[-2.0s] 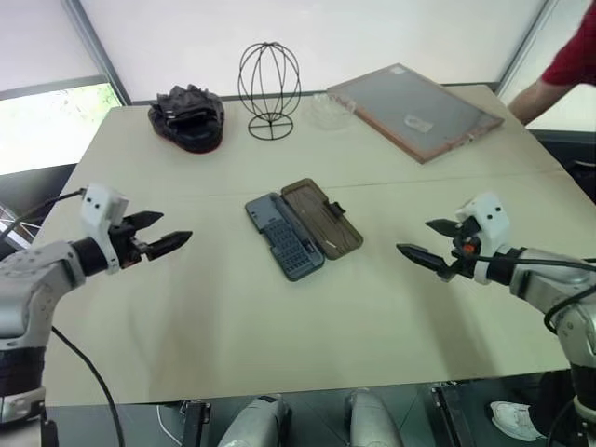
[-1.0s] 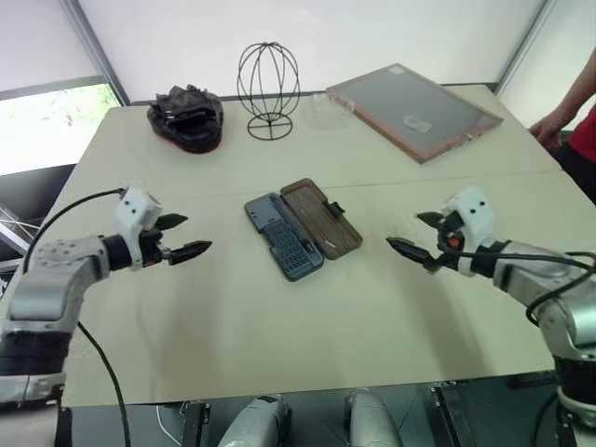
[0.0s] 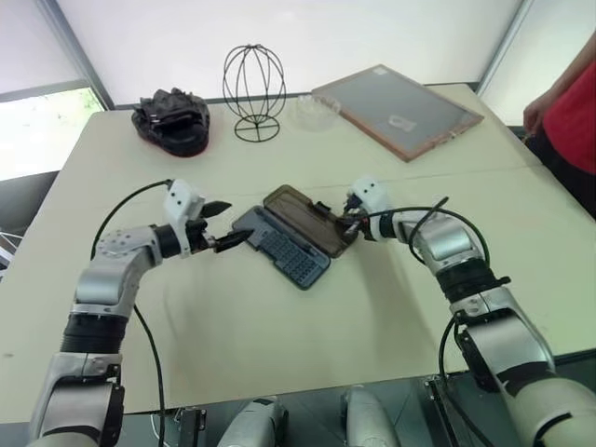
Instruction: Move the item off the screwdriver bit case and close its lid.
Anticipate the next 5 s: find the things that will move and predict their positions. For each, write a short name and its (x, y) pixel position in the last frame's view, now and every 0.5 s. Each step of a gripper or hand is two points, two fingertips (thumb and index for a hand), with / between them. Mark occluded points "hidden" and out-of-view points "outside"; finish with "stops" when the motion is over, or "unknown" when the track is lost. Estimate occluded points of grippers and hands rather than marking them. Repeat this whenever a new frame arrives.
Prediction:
screwdriver bit case with smoky lid: (294, 237) (290, 254) (283, 265) (276, 275) (276, 277) (278, 276) (279, 276) (279, 273) (280, 265) (285, 252) (286, 250)
left gripper: (232, 205)/(254, 230) (233, 220)/(251, 252) (235, 224)/(253, 257) (238, 228)/(255, 263) (241, 245)/(253, 268) (243, 276)/(248, 286) (241, 299)/(242, 302) (238, 311)/(239, 314) (229, 292)/(230, 295) (210, 228)/(211, 231) (239, 240)/(241, 244)
right gripper: (341, 206)/(333, 223) (322, 212)/(320, 216) (308, 214)/(311, 230) (294, 216)/(301, 245) (297, 202)/(298, 241) (306, 196)/(298, 230) (306, 215)/(299, 236) (295, 231)/(295, 237) (291, 227)/(294, 232) (295, 222)/(297, 227) (318, 195)/(318, 199)
human hand: (532, 132)/(525, 130) (577, 142)/(564, 137) outside outside outside outside outside outside outside outside outside

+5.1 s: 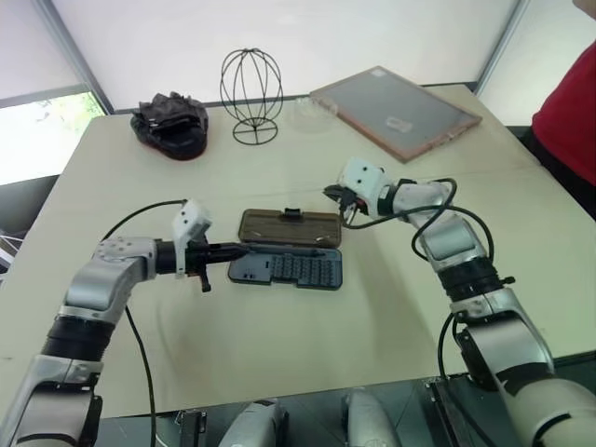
screwdriver bit case with smoky lid: (286, 250) (280, 248) (272, 247) (268, 257) (280, 286) (285, 296) (289, 290) (294, 283) stops
left gripper: (248, 247)/(250, 250) (233, 242)/(234, 245) (221, 243)/(221, 246) (223, 247)/(224, 251) (222, 248)/(222, 251) (223, 248)/(223, 252) (225, 250)/(226, 253) (227, 250)/(228, 253) (239, 259)/(240, 263) (262, 298)/(263, 302) (259, 308)/(260, 312)
right gripper: (323, 189)/(323, 193) (325, 191)/(313, 217) (312, 210)/(305, 231) (308, 228)/(309, 234) (307, 239)/(308, 244) (308, 242)/(309, 247) (312, 239)/(313, 244) (317, 229)/(320, 241) (316, 207)/(325, 246) (324, 207)/(323, 245) (318, 216)/(313, 246)

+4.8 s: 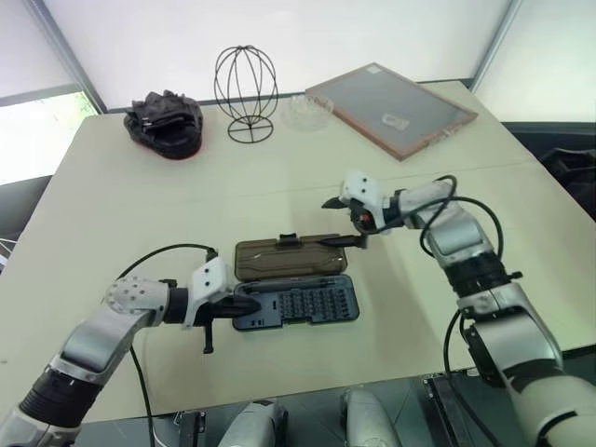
screwdriver bit case with smoky lid: (295, 283) (292, 284) (291, 289) (290, 280) (290, 272) (289, 271) (288, 276) (291, 284) (294, 290) (297, 296) (292, 296)
left gripper: (260, 305)/(261, 308) (259, 313)/(260, 317) (255, 322)/(256, 326) (244, 265)/(245, 269) (232, 209)/(233, 212) (223, 217)/(223, 220) (254, 230)/(254, 234) (263, 247)/(264, 250) (281, 253)/(280, 256) (298, 259)/(297, 261) (289, 267)/(286, 270)
right gripper: (321, 207)/(316, 241) (312, 229)/(308, 252) (307, 240)/(307, 247) (309, 232)/(310, 237) (312, 224)/(312, 227) (311, 221)/(312, 226) (325, 208)/(323, 227) (382, 189)/(374, 223) (339, 244)/(337, 267) (297, 298)/(300, 311) (283, 307)/(287, 317)

